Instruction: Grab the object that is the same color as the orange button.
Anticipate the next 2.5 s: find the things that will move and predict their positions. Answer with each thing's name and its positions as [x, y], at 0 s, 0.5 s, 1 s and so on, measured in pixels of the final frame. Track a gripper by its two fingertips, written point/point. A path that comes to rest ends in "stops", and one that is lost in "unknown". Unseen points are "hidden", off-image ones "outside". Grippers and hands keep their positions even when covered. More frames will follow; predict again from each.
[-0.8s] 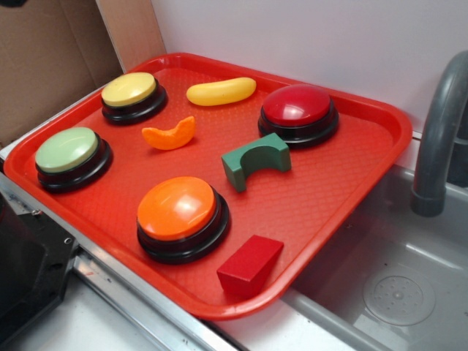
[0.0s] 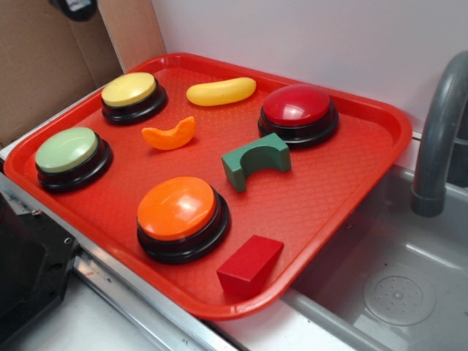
robot's right gripper: [64, 0]/[91, 19] [145, 39]/[152, 64] [171, 95]/[178, 124] [182, 118]/[191, 148] [189, 129]/[197, 154] [188, 133]/[193, 146]

